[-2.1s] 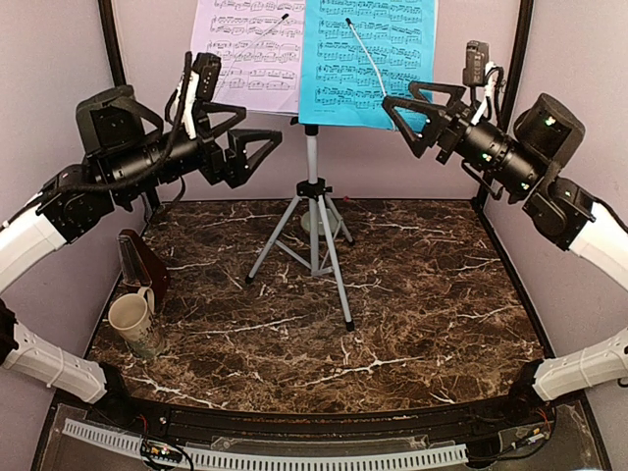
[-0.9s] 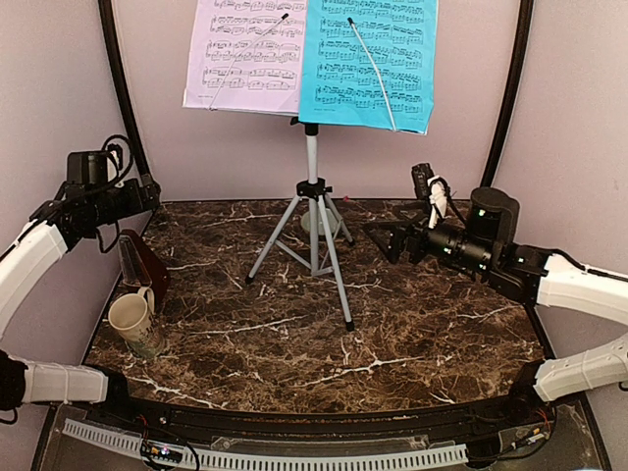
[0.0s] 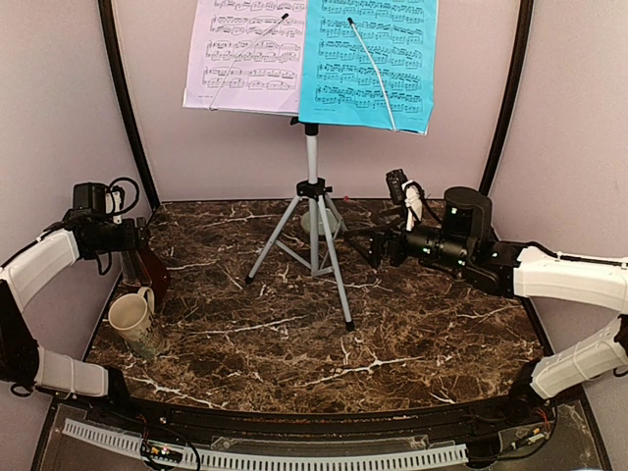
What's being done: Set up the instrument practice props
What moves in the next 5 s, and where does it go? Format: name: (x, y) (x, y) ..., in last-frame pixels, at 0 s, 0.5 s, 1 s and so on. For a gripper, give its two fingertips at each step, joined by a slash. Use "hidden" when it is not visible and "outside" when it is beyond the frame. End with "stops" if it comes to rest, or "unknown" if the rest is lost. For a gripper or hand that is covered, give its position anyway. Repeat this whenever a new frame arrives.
dark red wooden metronome: (144, 272) (144, 272) (178, 274) (222, 294) (266, 314) (281, 316) (287, 313) (289, 312) (306, 323) (313, 326) (313, 326)
robot's left gripper: (119, 239)/(150, 234) (129, 245)/(153, 243) (161, 244)/(179, 245) (206, 256)/(223, 261) (256, 283)/(275, 292) (274, 275)/(304, 283) (224, 249)/(253, 249) (237, 301)/(257, 303) (271, 330)/(288, 338) (261, 330)/(275, 341) (254, 319)/(270, 328)
robot's right gripper: (345, 235)/(371, 218) (344, 233)/(369, 216) (345, 229)/(370, 213) (345, 230)/(370, 214) (342, 232)/(369, 221) (346, 237)/(373, 223) (344, 247)/(368, 230) (341, 250)/(364, 233) (338, 244)/(360, 229) (329, 244)/(355, 232) (290, 278)/(332, 271)

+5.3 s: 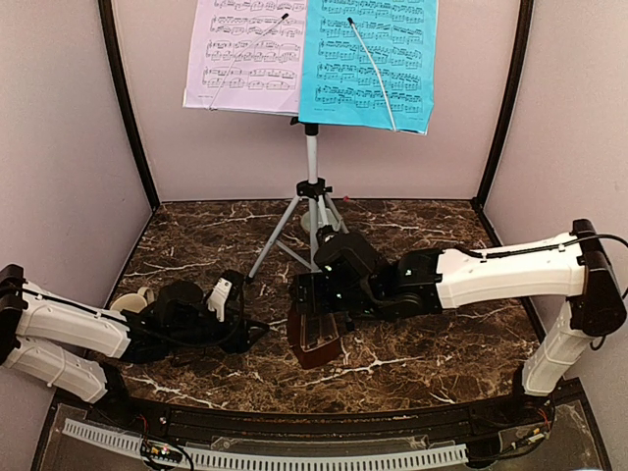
dark red wooden metronome: (313, 326) (313, 326) (314, 324) (314, 322) (314, 322) (313, 321) (311, 317) (308, 313) (306, 310) (312, 315) (309, 323)
robot's left gripper: (250, 317)/(267, 327) (252, 322)/(266, 334) (259, 332)/(269, 345) (279, 337)/(286, 346) (290, 340)/(295, 344) (291, 340)/(292, 340) (286, 334)/(286, 334) (286, 331)/(286, 331) (286, 331)/(286, 330) (283, 320)/(284, 316) (261, 305)/(274, 313)
robot's right gripper: (291, 289)/(333, 285) (296, 290)/(323, 287) (298, 287)/(324, 283) (304, 282)/(329, 281) (307, 281)/(331, 281) (308, 281)/(332, 281) (305, 274)/(329, 274) (302, 270)/(327, 268) (301, 270)/(326, 266) (301, 278)/(326, 273) (300, 284)/(323, 278)

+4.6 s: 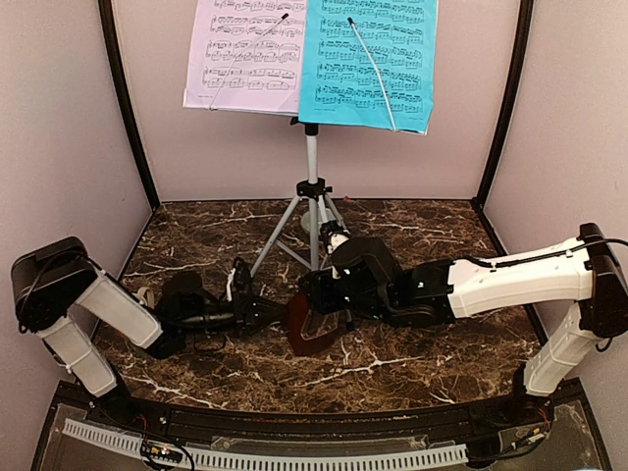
dark red wooden metronome: (313, 316) (308, 324) (301, 330) (300, 334) (299, 336) (299, 336) (302, 324) (301, 313) (299, 310) stops
robot's left gripper: (282, 314)/(284, 309) (259, 308)/(272, 318) (263, 323)/(276, 346) (266, 326)/(278, 351) (271, 331)/(282, 359) (271, 333)/(280, 355) (264, 320)/(280, 350) (239, 294)/(263, 309) stops
robot's right gripper: (302, 280)/(326, 275) (301, 284)/(324, 279) (296, 286)/(318, 281) (295, 290)/(315, 284) (293, 291)/(314, 285) (294, 291)/(315, 285) (297, 284)/(319, 279) (284, 276)/(310, 271) (268, 271)/(312, 262) (319, 308)/(334, 297) (325, 328)/(330, 323)

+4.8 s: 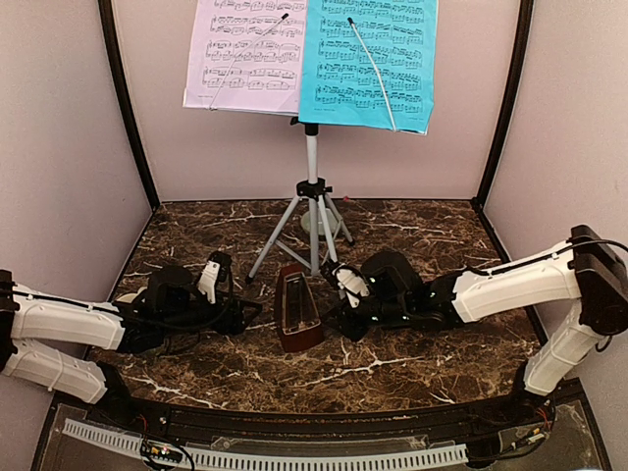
dark red wooden metronome: (298, 310) (290, 309) (278, 307) (278, 307) (278, 307) (272, 301) (266, 291) (260, 269) (255, 256) (250, 253) (249, 250)
robot's left gripper: (240, 299)/(261, 308) (237, 298)/(258, 304) (227, 281)/(250, 287) (249, 266)/(275, 279) (260, 284)/(289, 297) (264, 282)/(291, 291) (253, 261)/(279, 278) (255, 226)/(280, 254) (254, 216)/(281, 243) (247, 212)/(275, 237) (252, 212)/(280, 238)
robot's right gripper: (323, 319)/(330, 312) (322, 328)/(326, 323) (292, 342)/(296, 337) (289, 333)/(294, 327) (306, 317)/(321, 305) (309, 314)/(326, 302) (316, 317)/(331, 304) (299, 304)/(313, 289) (279, 289)/(297, 272) (269, 284)/(285, 268) (266, 278)/(281, 264)

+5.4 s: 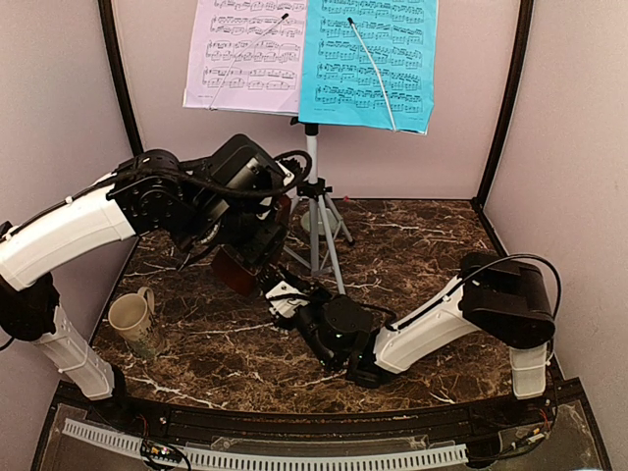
dark red wooden metronome: (251, 247) (254, 247) (256, 246) (259, 247) (267, 258) (280, 283) (292, 296) (301, 304) stops
robot's left gripper: (253, 212)/(281, 238) (255, 210)/(284, 235) (258, 209)/(286, 234) (258, 213)/(286, 238) (258, 221)/(287, 244) (270, 252)/(296, 268) (284, 271)/(310, 283) (291, 280)/(318, 293) (278, 269)/(308, 287) (283, 274)/(304, 293) (288, 271)/(305, 286)
robot's right gripper: (271, 274)/(280, 267) (278, 268)/(281, 266) (280, 268)/(283, 267) (285, 269)/(286, 268) (286, 278)/(294, 271) (300, 293)/(329, 268) (317, 285)/(350, 265) (320, 283)/(353, 266) (315, 260)/(350, 247) (307, 259)/(338, 252) (306, 256)/(334, 252)

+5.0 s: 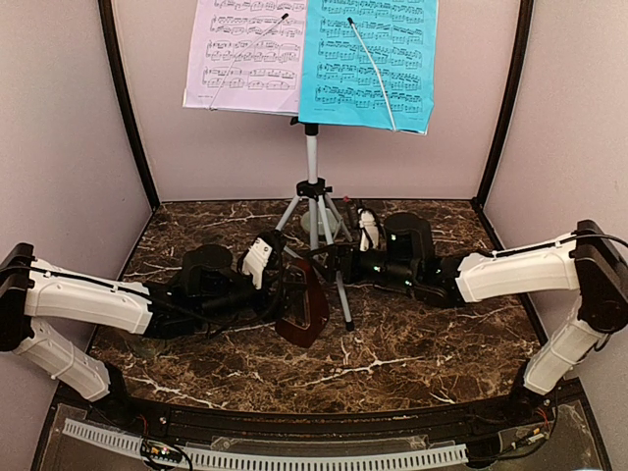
robot's left gripper: (288, 271)/(306, 287) (289, 271)/(304, 284) (290, 270)/(304, 283) (289, 270)/(304, 283) (289, 270)/(303, 283) (288, 271)/(302, 284) (285, 267)/(303, 283) (284, 266)/(301, 280) (286, 264)/(300, 276) (286, 269)/(297, 280) (291, 263)/(314, 281)
robot's right gripper: (307, 256)/(335, 252) (303, 255)/(329, 254) (303, 256)/(330, 255) (310, 244)/(331, 243) (300, 251)/(312, 251) (296, 257)/(307, 258) stops

